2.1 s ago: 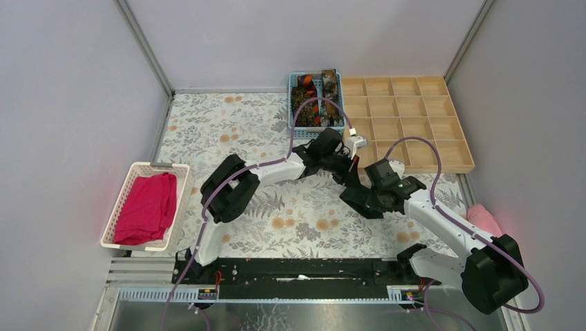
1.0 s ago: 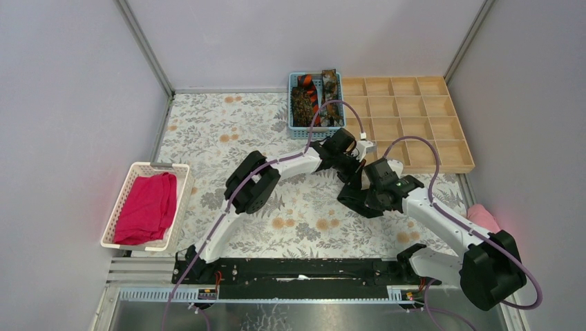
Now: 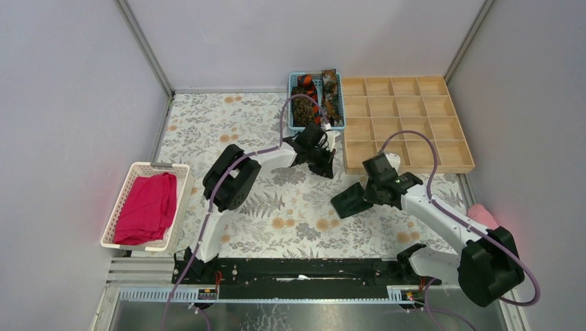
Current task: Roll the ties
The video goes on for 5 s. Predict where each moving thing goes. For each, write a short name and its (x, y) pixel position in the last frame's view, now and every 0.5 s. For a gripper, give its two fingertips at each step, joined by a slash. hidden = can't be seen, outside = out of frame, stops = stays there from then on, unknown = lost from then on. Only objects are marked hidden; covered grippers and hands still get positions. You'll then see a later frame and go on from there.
robot's left gripper: (332, 176)/(332, 176) (338, 182)/(338, 182) (337, 191)/(337, 191) (337, 193)/(337, 193) (338, 195)/(338, 195) (336, 188)/(336, 188) (344, 169)/(344, 169) (341, 184)/(341, 184) (347, 183)/(347, 183) (347, 186)/(347, 186) (342, 184)/(342, 184)
robot's right gripper: (369, 198)/(369, 198) (365, 218)/(365, 218) (348, 222)/(348, 222) (346, 212)/(346, 212) (344, 209)/(344, 209) (349, 211)/(355, 212) (350, 212)/(361, 219) (360, 209)/(370, 223) (362, 209)/(374, 226) (354, 201)/(367, 218) (353, 190)/(364, 206)

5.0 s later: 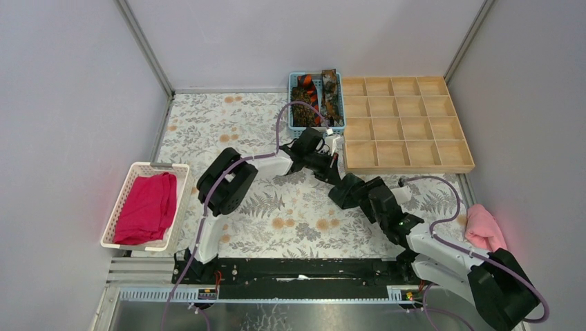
dark green tie: (350, 192) (347, 190) (346, 191) (343, 192) (340, 193) (337, 192) (346, 182) (355, 171) (358, 163) (359, 157) (360, 156)
robot's left gripper: (342, 184)/(342, 184) (341, 186)/(341, 186) (341, 186)/(341, 186) (340, 187)/(340, 187) (340, 187)/(340, 187) (338, 185)/(338, 185) (335, 166)/(335, 166) (322, 154)/(322, 154) (322, 156)/(322, 156) (320, 154)/(320, 154) (319, 151)/(319, 151)
robot's right gripper: (352, 189)/(363, 205) (342, 181)/(355, 196) (341, 184)/(356, 199) (332, 186)/(347, 197) (331, 188)/(345, 197) (337, 193)/(338, 194) (350, 194)/(351, 194) (358, 163)/(361, 164) (366, 155)/(369, 155) (356, 157)/(359, 157) (357, 163)/(360, 163)

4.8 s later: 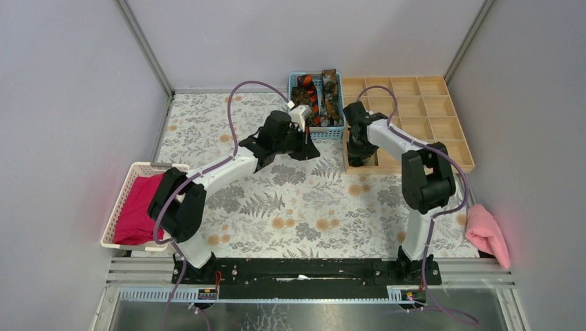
robot's right gripper: (356, 159)/(359, 159) (357, 163)/(360, 163) (354, 169)/(370, 167) (353, 160)/(374, 158) (358, 151)/(377, 150) (350, 142)/(372, 142) (354, 148)/(363, 149) (360, 156)/(363, 156) (357, 160)/(363, 159) (350, 154)/(369, 153) (368, 140)/(370, 140)

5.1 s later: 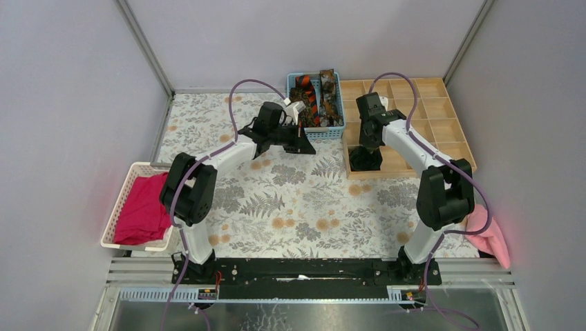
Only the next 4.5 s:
robot's right gripper: (369, 145)/(369, 145) (361, 143)/(361, 143) (361, 145)/(361, 145) (361, 161)/(361, 161) (362, 164)/(362, 164) (364, 136)/(364, 136) (359, 147)/(359, 147) (362, 140)/(362, 140) (366, 142)/(372, 143) (365, 140)/(379, 141)

